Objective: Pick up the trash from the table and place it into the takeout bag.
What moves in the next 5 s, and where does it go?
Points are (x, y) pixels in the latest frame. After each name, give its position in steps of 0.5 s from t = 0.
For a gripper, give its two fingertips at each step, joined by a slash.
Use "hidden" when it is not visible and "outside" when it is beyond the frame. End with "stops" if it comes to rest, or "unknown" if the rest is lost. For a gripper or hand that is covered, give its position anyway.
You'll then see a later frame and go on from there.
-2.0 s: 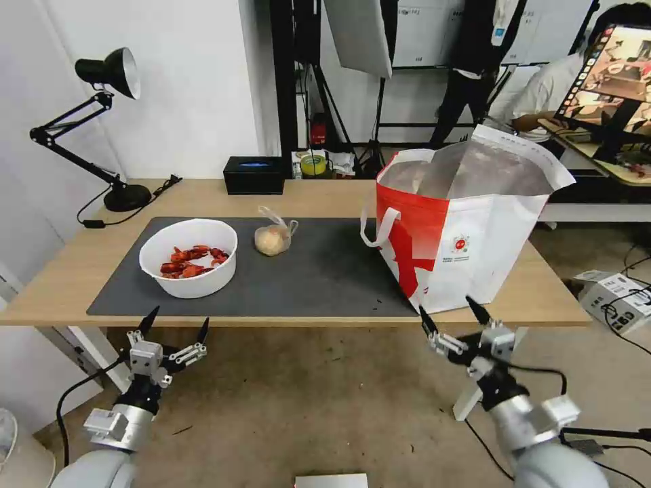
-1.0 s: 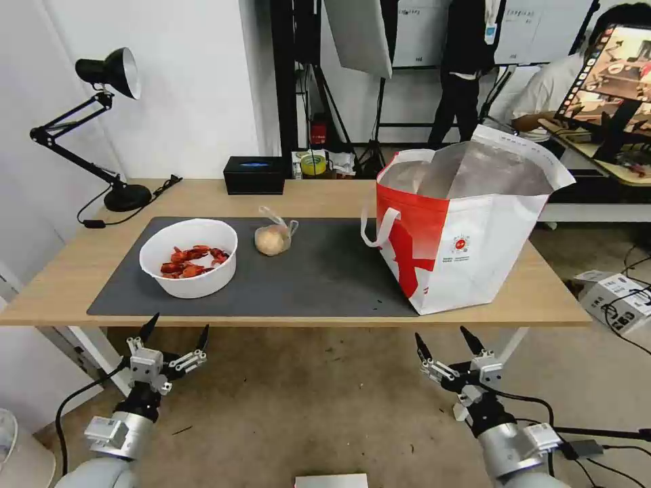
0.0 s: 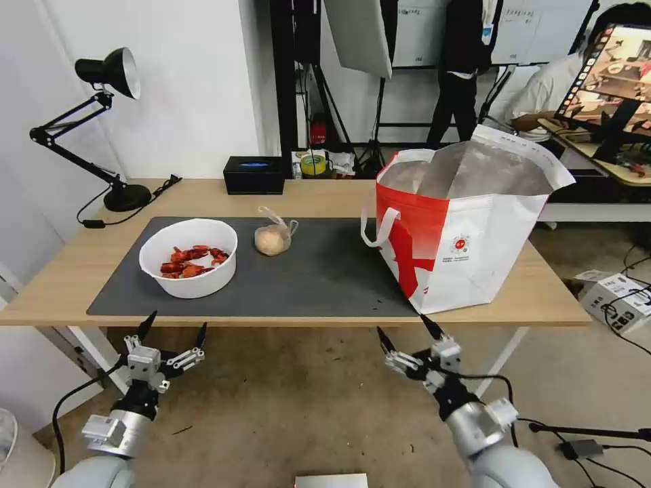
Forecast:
small plastic bag with a bun: (274, 237) (274, 237) (274, 237) (274, 237) (274, 237) (274, 237) (273, 236) (272, 233) (271, 231) (287, 210) (332, 181)
robot's left gripper: (156, 314)/(205, 324) (149, 315)/(200, 324) (140, 318)/(191, 327) (132, 326)/(184, 334) (126, 328)/(179, 336) (125, 327)/(178, 334) (122, 326)/(176, 333) (123, 326)/(177, 332) (126, 326)/(179, 333) (131, 326)/(184, 333) (143, 324)/(195, 333)
robot's right gripper: (420, 314)/(377, 327) (374, 280)/(335, 298) (338, 238)/(301, 252) (298, 221)/(263, 232) (279, 219)/(244, 230) (286, 225)/(253, 237) (289, 231)/(256, 243) (283, 240)/(264, 247) (274, 242)/(272, 243) (288, 219)/(286, 220) (331, 191)/(328, 192)

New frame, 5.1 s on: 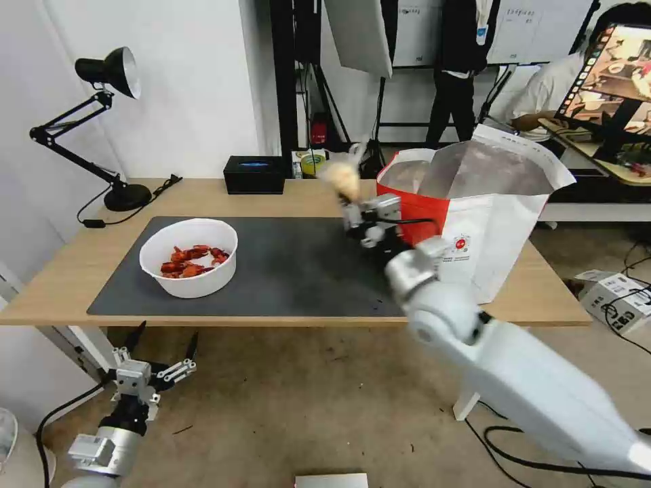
small plastic bag with a bun: (343, 175) (428, 140) (456, 139) (462, 152) hidden hidden hidden hidden hidden hidden hidden
robot's left gripper: (146, 324)/(198, 334) (162, 324)/(212, 334) (171, 328)/(221, 339) (173, 323)/(223, 334) (171, 323)/(221, 334) (168, 320)/(219, 331) (167, 319)/(218, 330) (168, 320)/(218, 331) (170, 320)/(219, 331) (169, 324)/(219, 335) (155, 301)/(205, 309)
robot's right gripper: (346, 186)/(343, 187) (430, 142)/(427, 142) (452, 157)/(445, 157) (469, 154)/(437, 157) (473, 163)/(428, 166) (460, 165)/(414, 172) (447, 201)/(398, 215) (466, 278)/(418, 288) (464, 329)/(418, 335) stops

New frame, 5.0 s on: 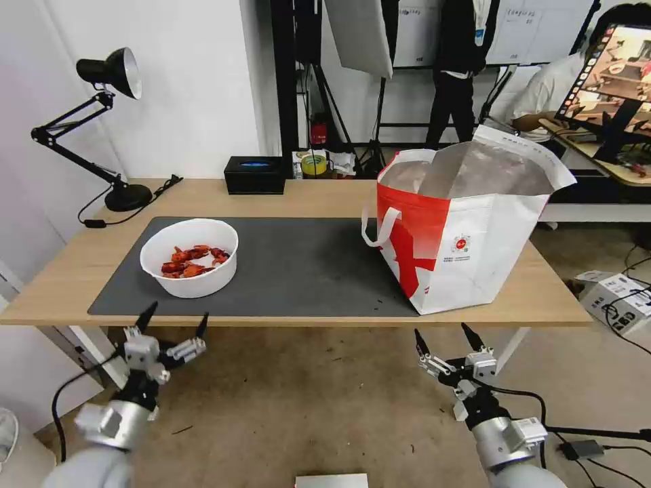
white bowl of crayfish shells: (189, 257) (189, 257) (189, 257) (189, 257) (189, 257) (189, 257) (193, 255) (193, 256) (188, 260) (188, 265) (208, 234)
robot's left gripper: (155, 301)/(205, 309) (130, 250)/(181, 256) (117, 248)/(165, 250) (112, 261)/(155, 253) (119, 270)/(159, 259) (123, 272)/(163, 260) (127, 272)/(166, 260) (135, 268)/(160, 260) (145, 264)/(149, 262) (150, 263)/(150, 263) (168, 214)/(168, 214)

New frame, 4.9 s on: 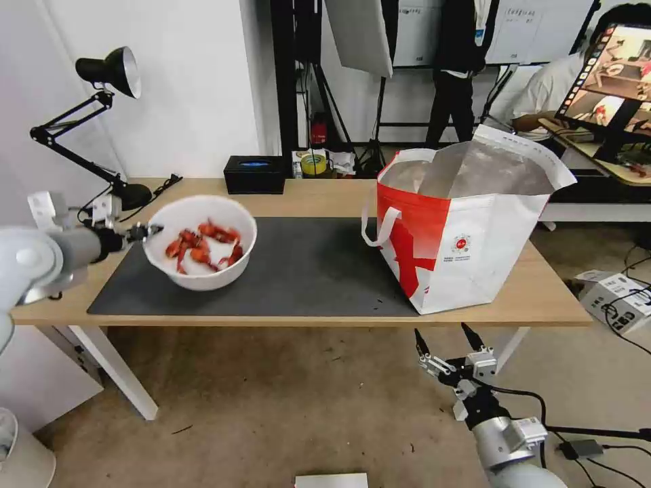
white bowl of crayfish shells: (200, 242) (242, 201) (302, 161) (368, 115) (431, 101) (447, 125) (448, 148) hidden hidden hidden hidden
robot's left gripper: (163, 224)/(163, 224) (204, 176)/(204, 176) (273, 130)/(274, 130) (322, 83)/(322, 82) (385, 84)/(385, 84) (399, 101)/(400, 101) (405, 119)/(405, 119) (400, 155)/(400, 155) (395, 168)/(412, 172) (371, 144)/(412, 148) (302, 141)/(343, 145)

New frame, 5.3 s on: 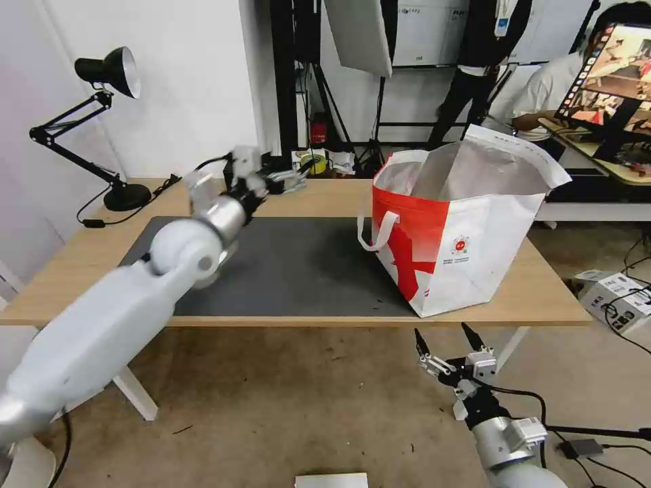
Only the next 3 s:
robot's left gripper: (266, 159)/(305, 165) (197, 204)/(237, 207) (144, 249)/(188, 248) (113, 289)/(160, 285) (107, 320)/(155, 313) (109, 327)/(156, 321) (110, 327)/(156, 321)

